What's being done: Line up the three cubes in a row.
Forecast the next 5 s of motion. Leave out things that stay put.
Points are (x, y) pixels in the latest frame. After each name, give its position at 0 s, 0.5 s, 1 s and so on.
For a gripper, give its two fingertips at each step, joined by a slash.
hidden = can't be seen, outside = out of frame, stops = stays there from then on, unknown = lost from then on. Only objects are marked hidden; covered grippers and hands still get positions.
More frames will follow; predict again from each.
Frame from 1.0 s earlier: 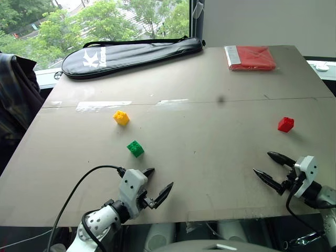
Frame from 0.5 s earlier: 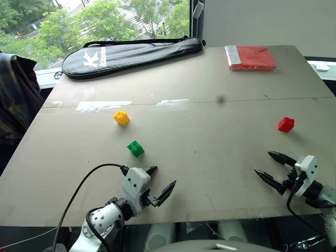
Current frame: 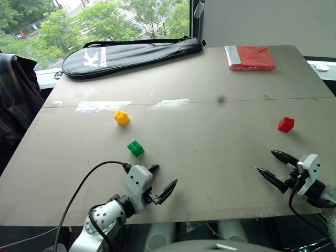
red cube: (286, 124) (286, 124) (285, 123) (257, 133) (233, 140) (226, 139) (224, 140) (225, 140) (225, 140) (227, 140) (229, 141)
green cube: (135, 149) (135, 148) hidden hidden hidden hidden hidden (131, 149) (134, 148) (140, 149) (158, 148)
yellow cube: (121, 118) (120, 117) (116, 120) (115, 120) (114, 120) (114, 120) (115, 119) (116, 118) (118, 117) (121, 117) (124, 117)
left gripper: (159, 165)/(177, 178) (176, 153)/(187, 175) (194, 139)/(201, 166) (195, 139)/(202, 166) (190, 137)/(197, 163) (185, 134)/(192, 160) (170, 137)/(181, 159) (138, 141)/(155, 156) (128, 144)/(144, 155) (142, 145)/(151, 154) (165, 144)/(168, 153)
right gripper: (256, 167)/(271, 151) (275, 127)/(296, 126) (277, 119)/(294, 119) (249, 130)/(265, 131) (224, 138)/(239, 137) (217, 137)/(233, 136) (214, 145)/(235, 138) (215, 169)/(230, 150) (218, 192)/(227, 164) (218, 189)/(226, 160) (220, 186)/(230, 157)

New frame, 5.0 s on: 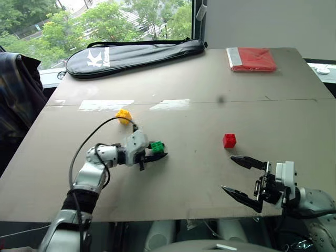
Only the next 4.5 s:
green cube: (158, 148) (178, 146) (198, 143) (206, 142) (208, 143) (208, 143) (206, 142) stops
yellow cube: (124, 117) (121, 117) (119, 117) (117, 117) (120, 116) (121, 115) (121, 117) (147, 128) (179, 142) (182, 142)
left gripper: (165, 144)/(168, 153) (185, 141)/(187, 155) (206, 137)/(207, 156) (191, 131)/(197, 148) (138, 118)/(154, 131) (111, 108)/(130, 115) (118, 111)/(131, 118) (149, 124)/(157, 132) (186, 141)/(187, 151) (188, 140)/(188, 151)
right gripper: (220, 186)/(230, 157) (228, 182)/(239, 156) (235, 178)/(248, 155) (235, 175)/(248, 151) (229, 170)/(241, 144) (224, 165)/(235, 139) (223, 162)/(236, 138) (225, 167)/(238, 144) (229, 174)/(241, 150) (229, 175)/(242, 151)

